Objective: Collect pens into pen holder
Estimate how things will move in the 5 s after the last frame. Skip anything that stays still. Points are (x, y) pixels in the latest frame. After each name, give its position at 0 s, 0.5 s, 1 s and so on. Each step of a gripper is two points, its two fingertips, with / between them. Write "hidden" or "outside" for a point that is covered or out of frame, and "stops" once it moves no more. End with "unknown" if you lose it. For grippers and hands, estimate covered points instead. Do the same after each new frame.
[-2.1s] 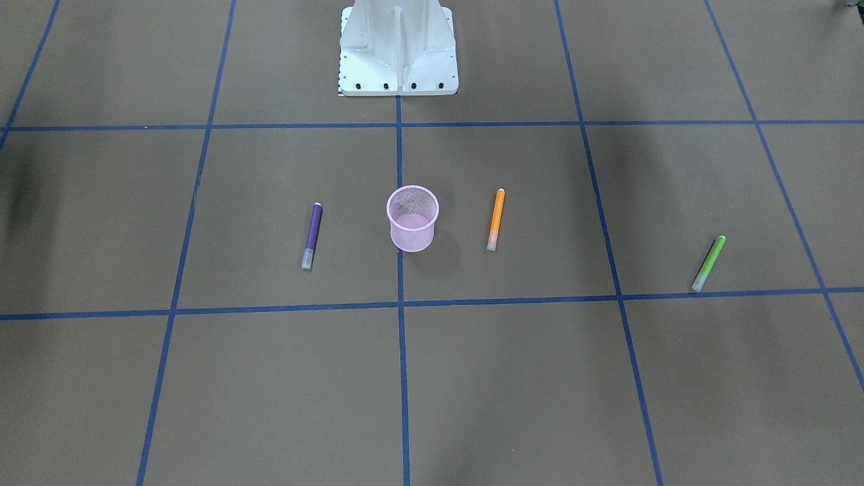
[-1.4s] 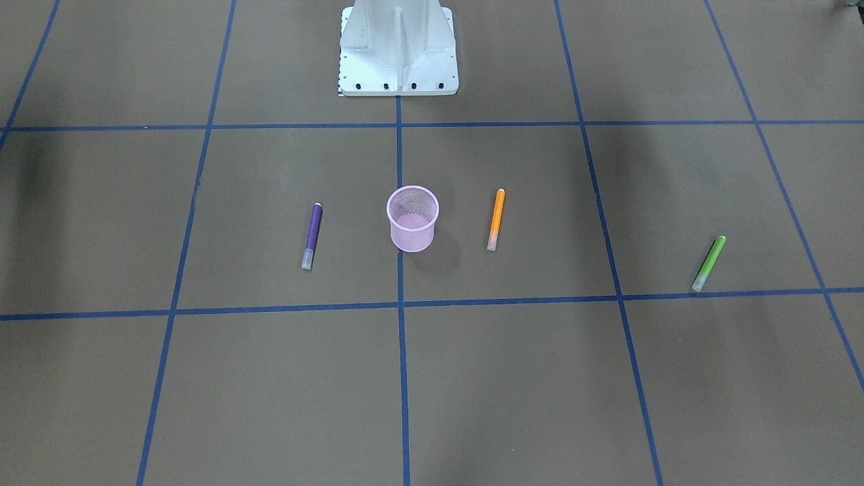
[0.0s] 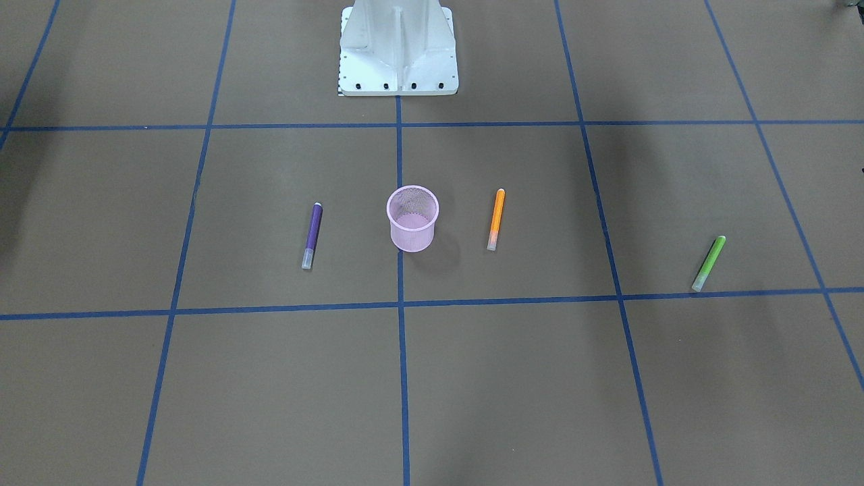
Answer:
robot's left gripper: outside outside outside outside outside outside outside outside outside outside outside/(843, 170)

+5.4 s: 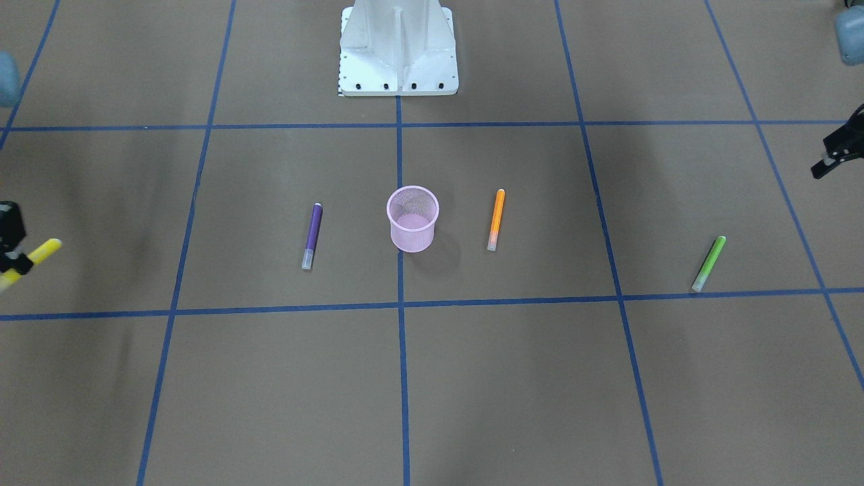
yellow highlighter pen: (26, 266) (176, 254) (290, 227) (400, 198) (405, 204) (408, 212) stops
green highlighter pen: (709, 263) (709, 263) (709, 263) (709, 263) (709, 263) (709, 263) (708, 263) (706, 263) (704, 263) (690, 260) (633, 243)
robot's left gripper: (835, 203)/(784, 184) (750, 223)/(700, 198) (744, 222)/(695, 199) (747, 223)/(698, 201) (752, 226)/(703, 205) (762, 251)/(712, 229) (722, 272)/(681, 247) (715, 277)/(684, 257) (707, 275)/(689, 263) (696, 274)/(689, 269) (666, 263)/(658, 257)
robot's right gripper: (74, 268)/(64, 269) (212, 252)/(202, 255) (360, 209)/(350, 211) (405, 200)/(396, 202) (405, 204)/(389, 206) (402, 193)/(358, 202) (325, 209)/(276, 215) (307, 210)/(258, 216) (306, 209)/(257, 215) (305, 210)/(255, 215) (296, 211)/(247, 216)

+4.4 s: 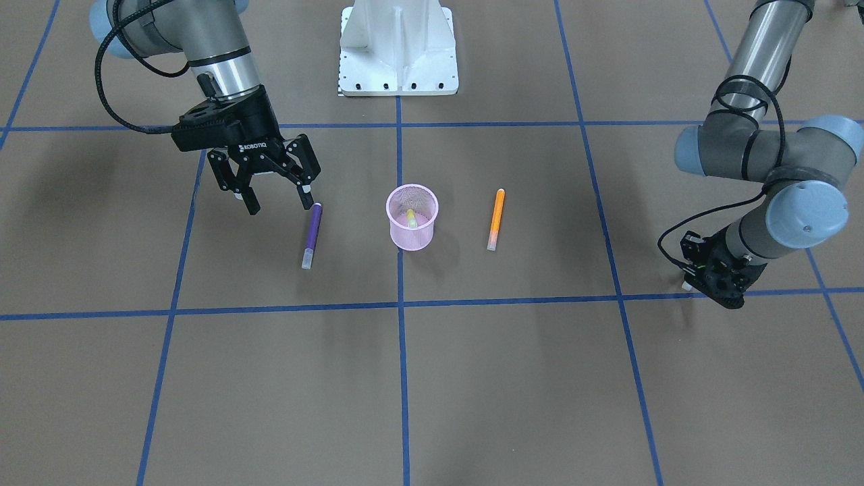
green highlighter pen: (702, 263) (644, 246) (583, 230) (475, 214) (433, 209) (396, 205) (404, 211) (412, 216) stops
robot's left gripper: (698, 274)/(691, 269) (677, 267)/(670, 262) (582, 240)/(574, 234) (478, 223)/(470, 218) (416, 208)/(408, 203) (395, 213)/(383, 205) (416, 224)/(378, 203) (450, 231)/(408, 210) (496, 218)/(447, 197) (500, 214)/(448, 193) (503, 213)/(449, 191)
robot's right gripper: (305, 210)/(256, 215) (300, 210)/(251, 215) (279, 218)/(229, 221) (263, 225)/(213, 228) (265, 225)/(215, 228) (265, 224)/(215, 227) (280, 216)/(234, 219) (302, 227)/(265, 227) (309, 243)/(275, 243) (323, 252)/(290, 251) (318, 249)/(293, 247)

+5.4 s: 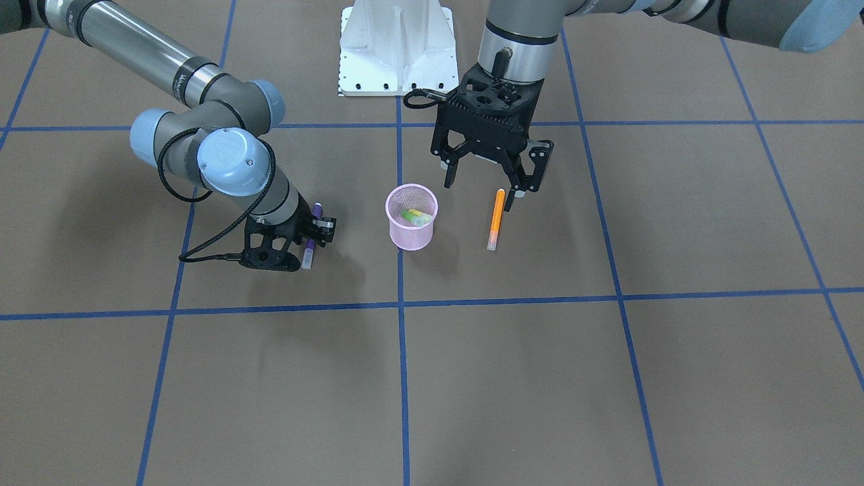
purple highlighter pen: (312, 236) (314, 236) (318, 237) (327, 235) (353, 223) (379, 211) (398, 214) (408, 219) stops
robot's left gripper: (505, 208)/(451, 186) (506, 206)/(452, 184) (509, 206)/(455, 184) (533, 195)/(480, 174) (573, 188)/(521, 169) (586, 196)/(534, 177) (587, 199)/(535, 180) (578, 207)/(528, 190) (545, 227)/(500, 211) (525, 226)/(484, 211) (517, 223)/(480, 210)
robot's right gripper: (320, 245)/(297, 243) (320, 240)/(303, 239) (316, 238)/(308, 238) (326, 239)/(317, 238) (343, 237)/(333, 237) (382, 215)/(373, 215) (394, 202)/(384, 203) (376, 199)/(325, 203) (246, 238)/(189, 241) (174, 249)/(116, 254) (171, 249)/(112, 254)

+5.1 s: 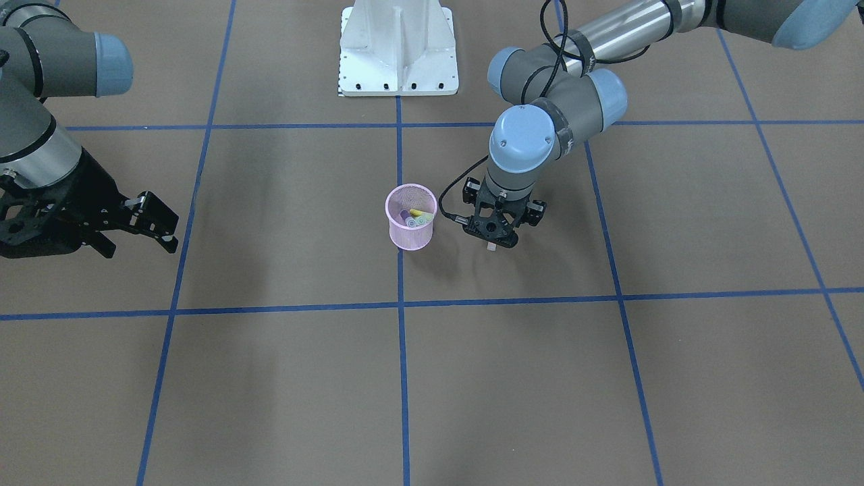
orange highlighter pen: (495, 220) hidden hidden hidden hidden hidden hidden (398, 204) (401, 206) (404, 208) (407, 210)
robot's left gripper: (516, 224)/(480, 211) (512, 228)/(480, 217) (509, 231)/(481, 221) (506, 230)/(483, 221) (498, 227)/(490, 224) (481, 225)/(473, 222) (461, 218)/(452, 214) (406, 209)/(397, 205) (395, 212)/(387, 208) (389, 203)/(380, 198) (402, 203)/(370, 186)

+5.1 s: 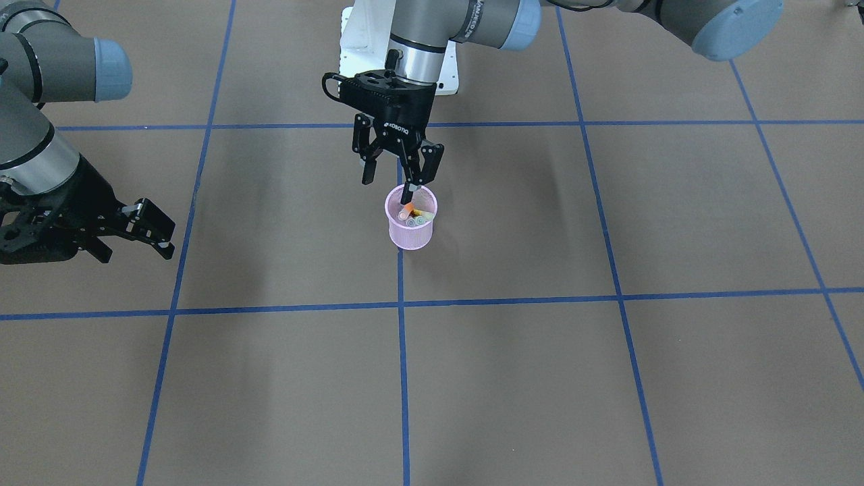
robot's left gripper: (407, 201)/(372, 183) (543, 197)/(500, 180) (737, 186)/(690, 173) (837, 185)/(786, 183) outside/(834, 183) outside/(856, 179) outside outside outside outside outside
robot's right gripper: (165, 256)/(107, 260) (105, 262)/(43, 266) outside outside outside outside outside outside stops

